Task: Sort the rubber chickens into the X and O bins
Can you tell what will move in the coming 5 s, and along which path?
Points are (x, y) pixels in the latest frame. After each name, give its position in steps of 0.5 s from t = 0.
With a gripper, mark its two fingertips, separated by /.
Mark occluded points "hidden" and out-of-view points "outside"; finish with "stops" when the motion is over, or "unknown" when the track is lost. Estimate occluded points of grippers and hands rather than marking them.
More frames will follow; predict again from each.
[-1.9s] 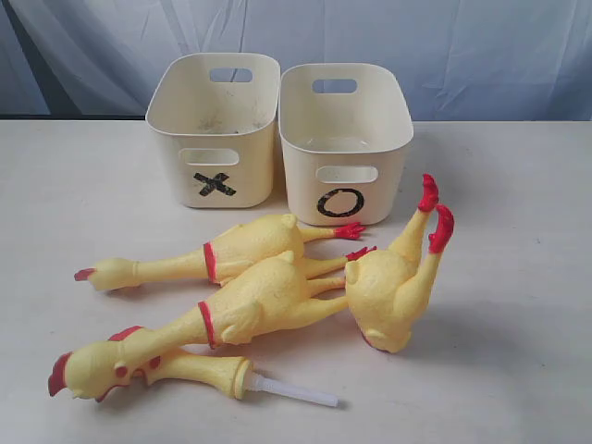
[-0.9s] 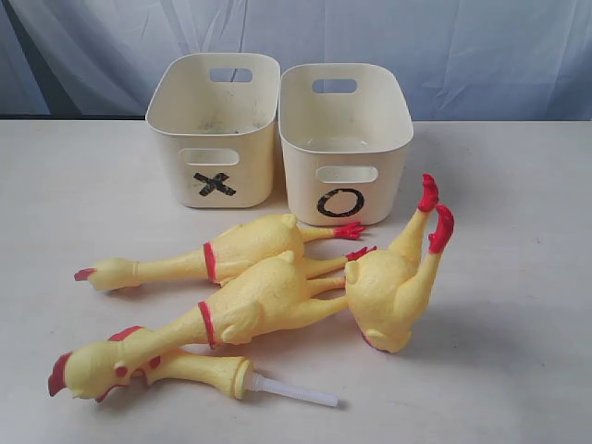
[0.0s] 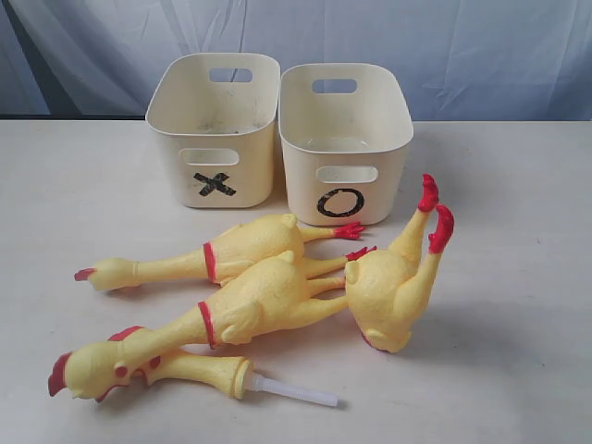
robot's left gripper: outside outside outside outside outside outside (39, 186)/(40, 187) (69, 244)/(70, 244) (213, 235)/(213, 235) (320, 206)/(321, 206) (364, 181)/(426, 223)

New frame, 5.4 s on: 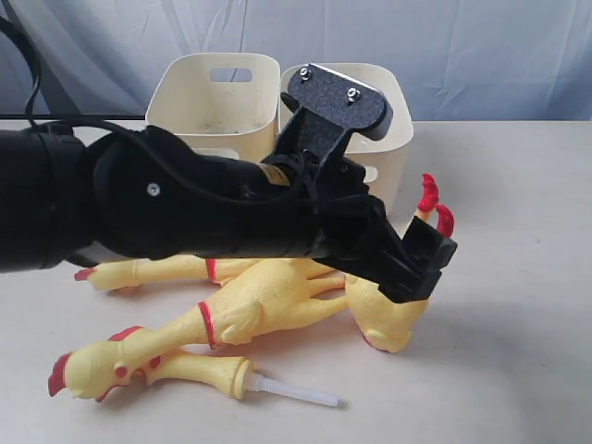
headless rubber chicken body: (394, 281) (393, 281) (391, 279) (394, 280) (389, 277) (380, 273) (380, 239) (376, 177) (312, 99) (220, 41) (188, 51)
robot's left gripper: (374, 197)/(456, 253) (375, 203)/(457, 250) (372, 198)/(455, 239) (385, 201)/(469, 236) (390, 204)/(463, 235) (417, 214)/(431, 220) (424, 187)/(438, 193) (432, 114)/(446, 123) (355, 40)/(367, 47) outside outside

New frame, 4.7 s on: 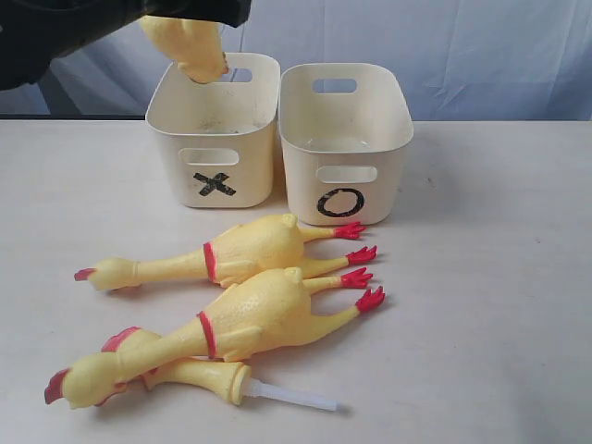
headless rubber chicken body: (185, 26) (190, 68) (185, 100) (203, 112) (217, 114) stops
robot's left gripper: outside (222, 16)/(232, 23) (200, 49)/(210, 54) (170, 39)/(220, 60) (161, 12)/(215, 35) (185, 52)/(213, 67) (176, 216)/(177, 216) (115, 296)/(115, 297) (77, 293)/(77, 294) (59, 278)/(59, 279) (59, 278)/(59, 279)

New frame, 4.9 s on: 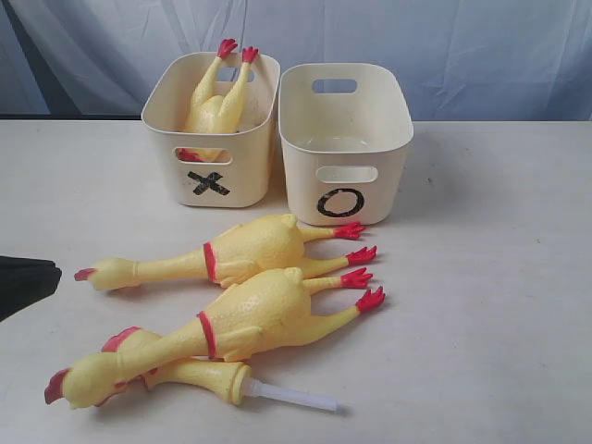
robot's left gripper: (59, 278)/(59, 279) (59, 278)/(59, 279) (59, 278)/(59, 279) (59, 278)/(59, 279) (43, 283)/(43, 283) outside outside outside stops
robot's right gripper: outside outside outside (485, 290)/(485, 290) (395, 268)/(395, 268) (271, 305)/(271, 305) (180, 315)/(180, 315) (157, 334)/(157, 334) (137, 366)/(159, 308) (146, 367)/(161, 306) (158, 379)/(166, 319)

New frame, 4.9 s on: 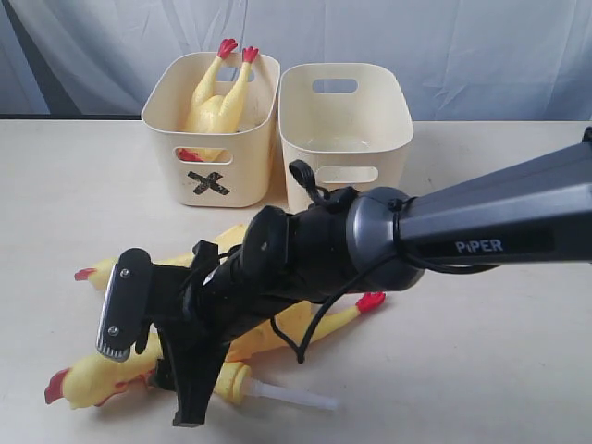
whole yellow rubber chicken: (222, 330) (229, 341) (226, 334) (212, 270) (261, 180) (385, 120) (435, 23) (396, 14) (387, 11) (381, 19) (363, 40)
robot's right gripper: (156, 378)/(164, 317) (163, 364)/(167, 331) (155, 355)/(158, 330) (110, 245)/(122, 218) (188, 99)/(212, 84) (361, 7)/(386, 7) outside outside outside outside outside

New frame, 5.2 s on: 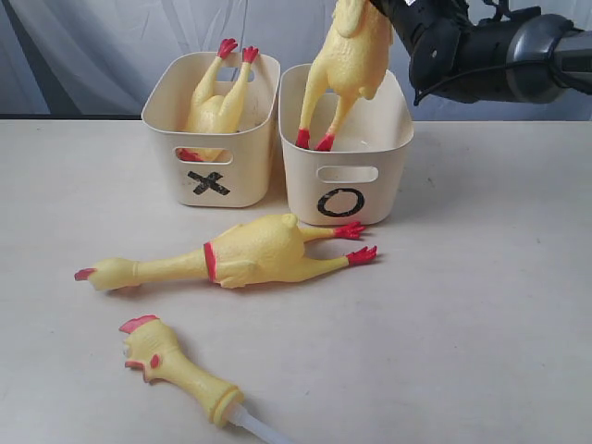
whole yellow rubber chicken: (355, 48) (348, 88) (348, 103) (348, 109) (348, 115) (343, 116) (338, 116) stops
robot's left gripper: outside outside outside outside outside outside outside outside (8, 264)/(9, 265) (129, 323)/(129, 324) (176, 345)/(165, 424)
robot's right gripper: outside (358, 13)/(372, 17) (353, 24)/(367, 27) (348, 41)/(362, 44) (349, 46)/(363, 49) (340, 45)/(371, 50) (333, 16)/(360, 18) (286, 31)/(286, 31) (314, 112)/(314, 112) (353, 180)/(353, 180) (371, 224)/(371, 223)

